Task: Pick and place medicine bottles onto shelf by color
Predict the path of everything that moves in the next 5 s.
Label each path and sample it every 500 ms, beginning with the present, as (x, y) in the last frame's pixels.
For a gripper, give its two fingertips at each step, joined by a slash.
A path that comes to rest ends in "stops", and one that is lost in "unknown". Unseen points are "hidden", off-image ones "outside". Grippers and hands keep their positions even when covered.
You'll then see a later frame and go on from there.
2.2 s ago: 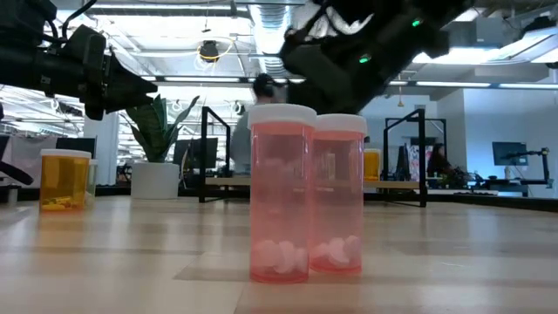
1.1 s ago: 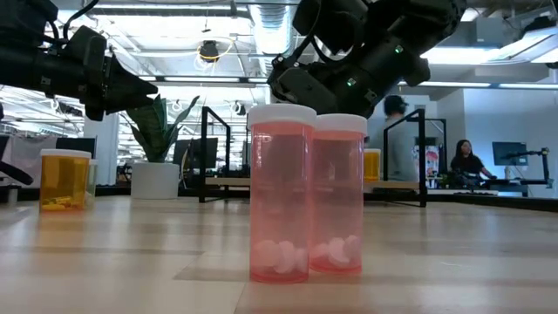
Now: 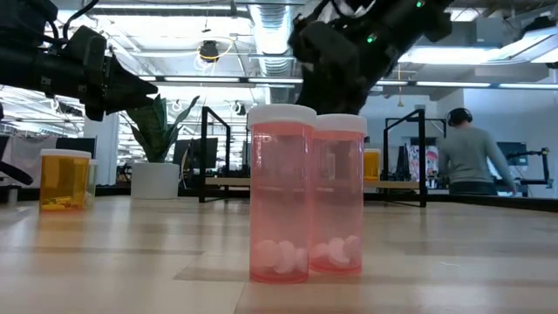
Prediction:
translucent pill bottle with white cap: (298, 154) (304, 144) (298, 157) (298, 162) stops
robot's right gripper: (281, 137)/(286, 142) (284, 121)/(289, 124) (292, 145)/(297, 146) (294, 159)/(299, 160) (296, 161)/(301, 162) (297, 162)/(302, 162) (297, 162)/(303, 163) (298, 165)/(309, 167) (298, 151)/(312, 156) (300, 144)/(318, 152) (296, 142)/(315, 151)

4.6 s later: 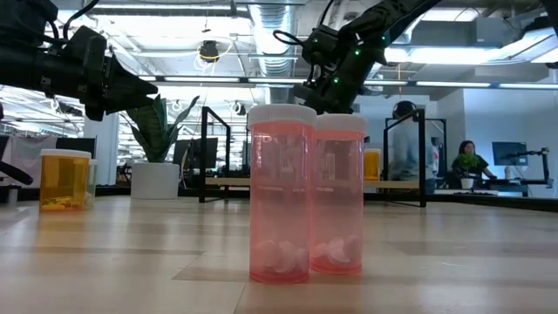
robot's right gripper: (299, 144)/(318, 152) (295, 142)/(314, 150) (294, 152)/(314, 159) (294, 155)/(313, 161) (297, 155)/(306, 158) (298, 154)/(307, 157) (300, 152)/(308, 155) (298, 155)/(306, 157) stops

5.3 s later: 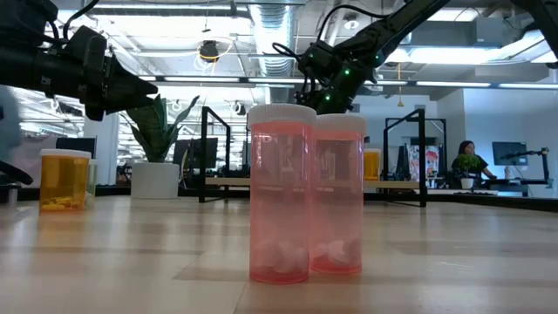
robot's left gripper: (153, 102)/(157, 93) (153, 102)/(157, 93) (153, 102)/(157, 93) (153, 102)/(157, 93) (153, 102)/(157, 93) (153, 102)/(157, 93) (153, 102)/(157, 93) (153, 102)/(157, 93) (153, 102)/(157, 93) (153, 102)/(157, 93) (153, 74)/(157, 63)
robot's right gripper: (294, 155)/(305, 157) (295, 156)/(307, 159) (301, 143)/(316, 147) (334, 97)/(347, 103) (382, 72)/(393, 84) (410, 79)/(415, 91) (421, 90)/(422, 104) (424, 106)/(425, 118) (425, 112)/(426, 123) stops

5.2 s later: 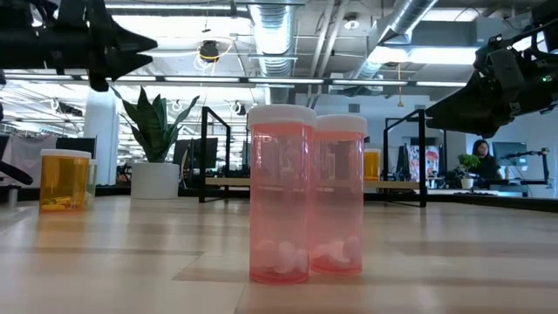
robot's left gripper: (154, 58)/(158, 46) (197, 54)/(206, 42) (253, 84)/(268, 75) (278, 115)/(296, 108) (297, 140)/(315, 134) (293, 141)/(312, 137) (290, 150)/(319, 145) (291, 161)/(320, 157) (291, 163)/(319, 161) (293, 164)/(316, 162) (298, 163)/(311, 162)
robot's right gripper: (425, 112)/(426, 123) (425, 112)/(426, 123) (425, 112)/(426, 123) (425, 112)/(426, 123) (425, 112)/(426, 124) (426, 115)/(427, 126) (426, 115)/(427, 126) (427, 120)/(428, 130) stops

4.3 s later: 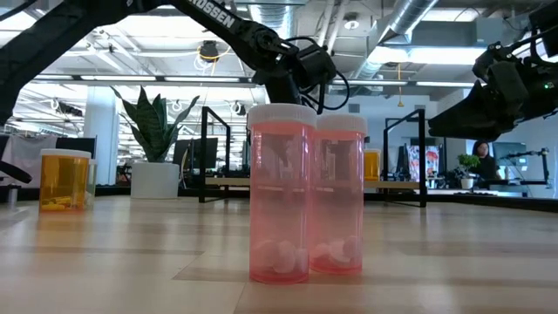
robot's left gripper: (291, 164)/(318, 161) (296, 163)/(313, 162) (301, 163)/(309, 162) (305, 157)/(313, 156) (301, 157)/(309, 156) (297, 158)/(305, 157) (297, 159)/(305, 159) stops

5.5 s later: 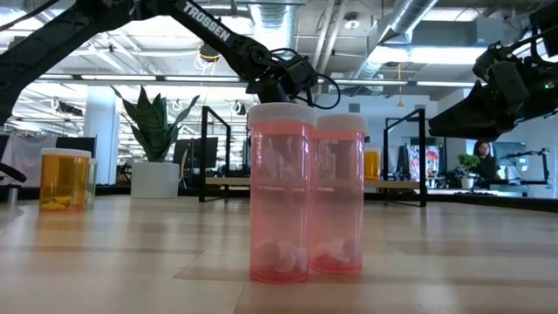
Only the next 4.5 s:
robot's left gripper: (297, 164)/(304, 164) (297, 165)/(305, 164) (295, 165)/(307, 164) (291, 165)/(308, 165) (287, 160)/(305, 156) (284, 158)/(305, 156) (282, 164)/(305, 163) (280, 186)/(305, 185) (277, 185)/(298, 185) (278, 185)/(290, 185)

